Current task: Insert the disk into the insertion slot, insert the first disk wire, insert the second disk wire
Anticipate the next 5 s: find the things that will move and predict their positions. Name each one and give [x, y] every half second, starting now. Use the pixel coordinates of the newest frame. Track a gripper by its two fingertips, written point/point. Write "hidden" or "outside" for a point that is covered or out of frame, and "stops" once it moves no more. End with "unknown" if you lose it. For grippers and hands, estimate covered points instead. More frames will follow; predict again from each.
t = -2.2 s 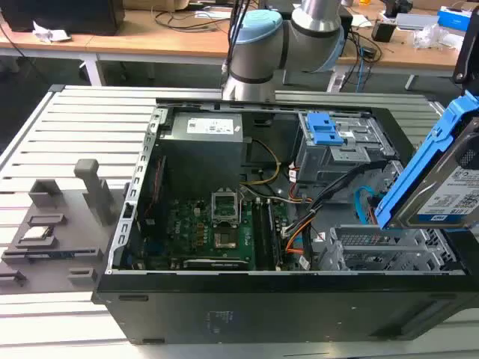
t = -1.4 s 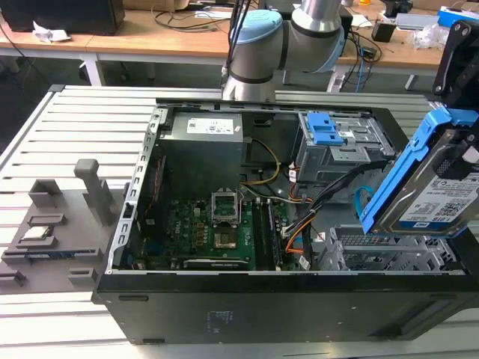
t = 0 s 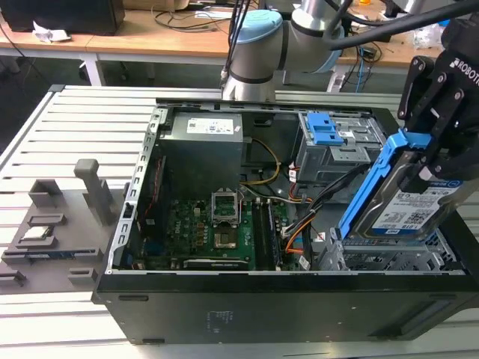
hard disk in blue caddy: [410, 189] [406, 195] [401, 202] [397, 210] [393, 217] [388, 225] [373, 249] [367, 259] stops
black two-finger gripper: [412, 186]/[410, 177] [407, 193]/[405, 184] [401, 200]/[400, 191] [395, 208]/[394, 199] [391, 214]/[390, 205] [388, 218]/[386, 207] [388, 220]/[379, 201] [391, 219]/[379, 198] [394, 215]/[384, 197] [398, 211]/[389, 196] [401, 207]/[394, 195]

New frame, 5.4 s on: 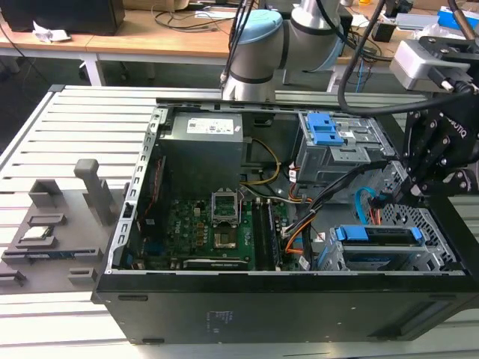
black two-finger gripper: [404, 203]/[397, 194] [399, 200]/[394, 193] [394, 197]/[391, 192] [394, 197]/[391, 192] [395, 201]/[387, 189] [391, 202]/[383, 190] [389, 202]/[384, 194] [388, 203]/[385, 198] [391, 209]/[388, 204] [393, 215]/[390, 210] [396, 221]/[393, 216]

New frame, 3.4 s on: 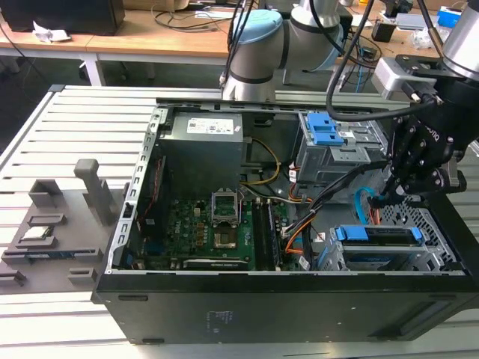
red and orange power cable: [375, 213] [377, 214] [379, 214] [381, 214] [382, 215] stops
black two-finger gripper: [388, 202]/[385, 197] [390, 208]/[387, 203] [393, 214]/[390, 209] [395, 220]/[392, 215] [398, 226]/[395, 220] [399, 229]/[396, 224] [398, 230]/[395, 225] [397, 231]/[394, 226] stops

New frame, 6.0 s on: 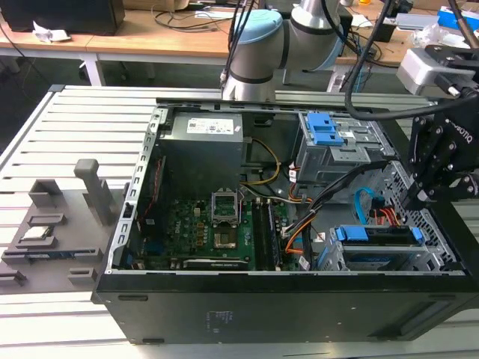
black two-finger gripper: [410, 209]/[406, 200] [411, 207]/[407, 199] [412, 206]/[407, 198] [413, 208]/[406, 197] [415, 212]/[404, 194] [400, 209]/[390, 192] [388, 209]/[379, 192] [378, 211]/[371, 196] [373, 210]/[370, 204] [374, 213]/[371, 207] [376, 218]/[373, 212]

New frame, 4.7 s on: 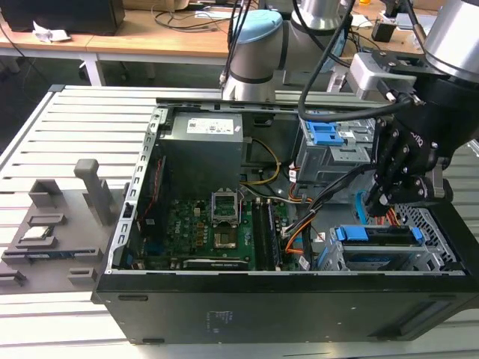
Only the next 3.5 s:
black two-finger gripper: [374, 214]/[371, 208] [377, 220]/[374, 214] [378, 225]/[375, 219] [380, 227]/[377, 221] [381, 229]/[378, 223] [383, 228]/[379, 219] [386, 225]/[380, 213] [388, 224]/[380, 209]

